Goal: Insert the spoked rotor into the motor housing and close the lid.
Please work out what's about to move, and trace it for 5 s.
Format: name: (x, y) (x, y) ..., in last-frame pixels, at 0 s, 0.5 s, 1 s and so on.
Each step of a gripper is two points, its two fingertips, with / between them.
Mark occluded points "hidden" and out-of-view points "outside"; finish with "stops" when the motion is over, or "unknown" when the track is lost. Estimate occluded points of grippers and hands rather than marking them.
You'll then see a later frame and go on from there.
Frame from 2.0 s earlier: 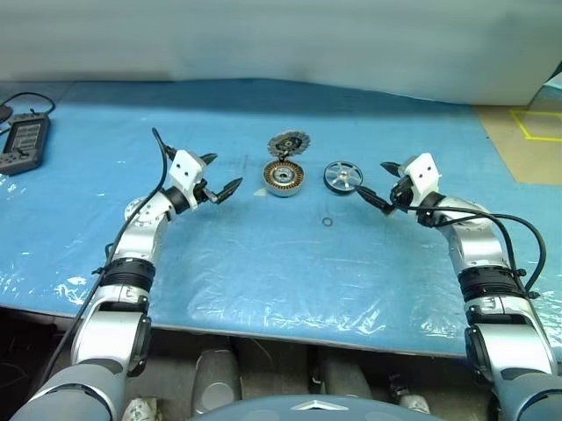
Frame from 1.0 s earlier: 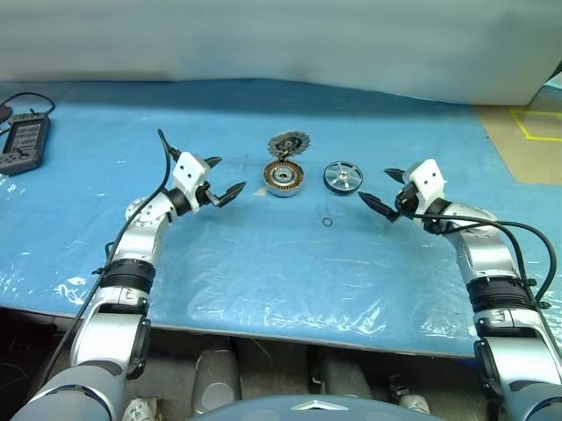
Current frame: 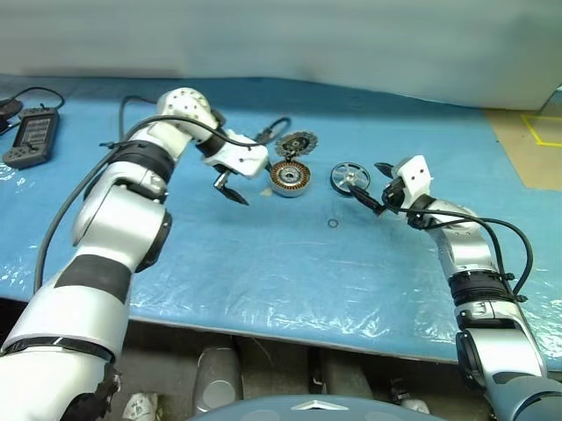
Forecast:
left gripper: (271, 173)/(249, 205) (295, 171)/(263, 196) (298, 173)/(267, 197) (300, 172)/(270, 197) (300, 172)/(270, 197) (311, 171)/(282, 195) (311, 173)/(280, 197) (306, 170)/(275, 195) (308, 171)/(276, 196) (308, 172)/(277, 196) (309, 175)/(281, 197)
right gripper: (374, 163)/(349, 185) (401, 156)/(372, 179) (406, 159)/(376, 181) (408, 162)/(377, 184) (410, 167)/(378, 189) (411, 166)/(378, 188) (416, 170)/(384, 192) (417, 170)/(384, 191) (418, 170)/(385, 190) stops

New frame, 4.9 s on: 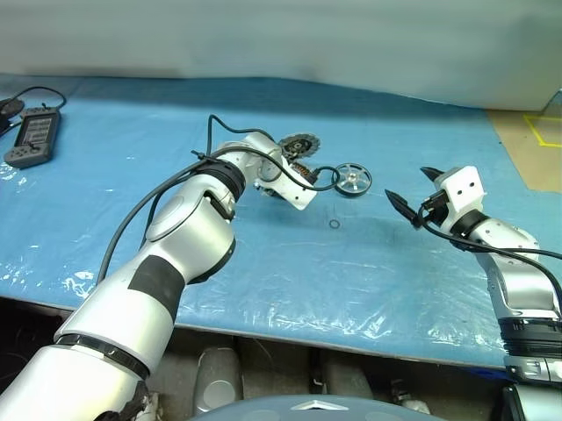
motor housing with copper coils: (292, 180) (298, 191) (301, 217) (298, 233) (293, 259) (280, 257) (278, 255) stops
round motor lid with circuit board: (299, 146) (304, 156) (309, 178) (307, 192) (304, 213) (301, 225) stops
left gripper: (307, 173)/(280, 195) (313, 182)/(285, 208) (314, 202)/(284, 230) (311, 217)/(279, 246) (304, 240)/(269, 270) (287, 241)/(247, 275) (262, 239)/(242, 271) (251, 227)/(246, 258) (241, 215)/(251, 245) (245, 228)/(257, 260) (247, 240)/(260, 273)
right gripper: (420, 168)/(385, 189) (412, 155)/(377, 176) (408, 144)/(374, 165) (403, 141)/(371, 162) (397, 141)/(365, 163) (392, 136)/(362, 159) (383, 148)/(354, 171) (371, 167)/(344, 191) (359, 186)/(335, 210) (343, 207)/(321, 232) (333, 210)/(314, 236)

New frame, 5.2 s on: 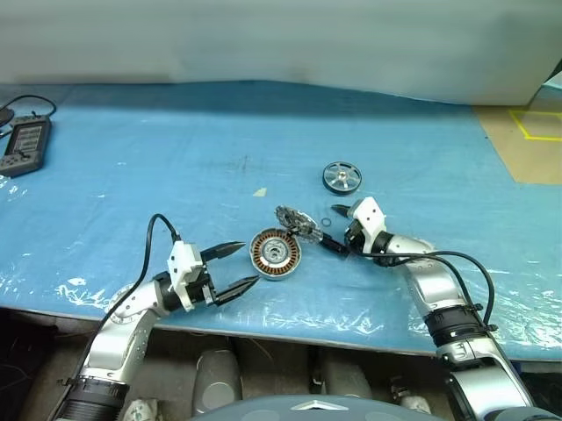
small dark ring washer: (326, 222) (325, 222) hidden hidden (344, 248) (344, 253) (342, 253) (340, 252) (333, 259) (299, 258) (286, 244)
left gripper: (247, 243)/(261, 276) (248, 244)/(264, 277) (249, 238)/(265, 272) (248, 232)/(262, 266) (249, 230)/(262, 264) (251, 229)/(264, 262) (251, 230)/(264, 263) (251, 231)/(264, 265) (250, 232)/(264, 266) (248, 236)/(260, 270) (246, 238)/(258, 272)
right gripper: (331, 206)/(313, 232) (322, 201)/(310, 231) (314, 201)/(307, 223) (315, 208)/(309, 214) (330, 227)/(328, 230) (340, 230)/(335, 237) (339, 236)/(334, 244) (338, 243)/(333, 251) (331, 254)/(330, 264) (295, 251)/(297, 266) (283, 238)/(285, 250)

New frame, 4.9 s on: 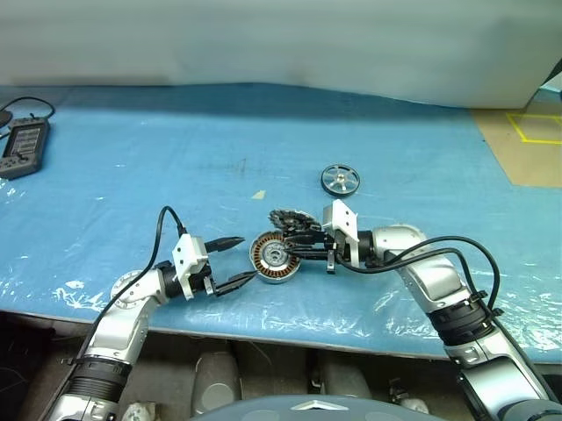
small dark ring washer: (288, 246) (280, 239) (272, 248) (270, 252) (273, 253) stops
left gripper: (246, 239)/(258, 272) (244, 237)/(256, 270) (243, 238)/(255, 271) (239, 241)/(252, 273) (236, 244)/(250, 275) (235, 246)/(249, 276) (234, 246)/(248, 277) (235, 245)/(249, 275) (234, 246)/(249, 277) (234, 250)/(247, 280) (234, 251)/(247, 282)
right gripper: (284, 239)/(286, 252) (278, 233)/(278, 246) (270, 242)/(269, 253) (268, 246)/(267, 256) (270, 248)/(269, 257) stops

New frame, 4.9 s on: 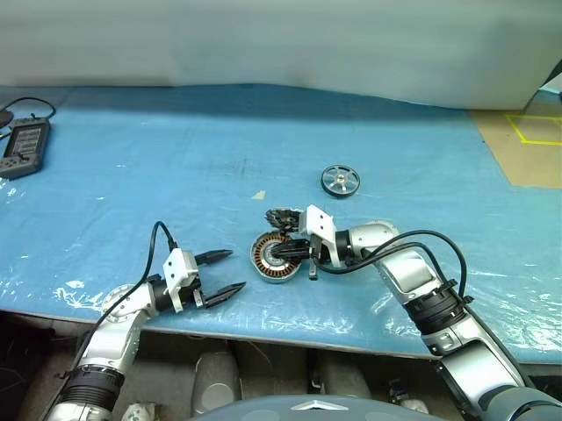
spoked rotor: (341, 181) (341, 181) (341, 181) (341, 181) (341, 181) (339, 181) (340, 182) (350, 185) (357, 258) (330, 254) (303, 250)
left gripper: (234, 252)/(247, 282) (235, 248)/(249, 279) (237, 246)/(251, 277) (237, 244)/(251, 275) (236, 245)/(250, 275) (236, 245)/(249, 275) (234, 246)/(249, 276) (236, 242)/(250, 272) (245, 244)/(256, 275) stops
right gripper: (271, 251)/(271, 254) (272, 252)/(272, 255) (315, 245)/(314, 250) (353, 192)/(347, 202) (363, 173)/(356, 185) (352, 176)/(346, 187) (349, 182)/(344, 189) (360, 187)/(356, 192) (368, 257)/(367, 262) (341, 253)/(340, 258) (314, 249)/(313, 253)

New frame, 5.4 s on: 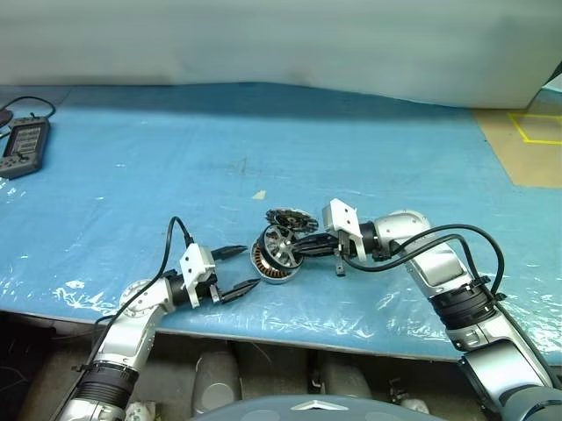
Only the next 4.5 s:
round motor lid with circuit board: (292, 220) (291, 220) (290, 218) (291, 219) (292, 220) (289, 220) (289, 220) (277, 252) stops
left gripper: (248, 247)/(261, 280) (248, 247)/(261, 279) (249, 246)/(262, 278) (245, 248)/(258, 280) (241, 251)/(255, 281) (238, 252)/(250, 283) stops
right gripper: (292, 246)/(292, 250) (290, 240)/(291, 255) (286, 237)/(287, 260) (279, 246)/(279, 258) (276, 253)/(275, 257) (319, 246)/(317, 251) (298, 198)/(296, 202) (279, 253)/(278, 258) (278, 243)/(276, 254) (276, 233)/(274, 251)

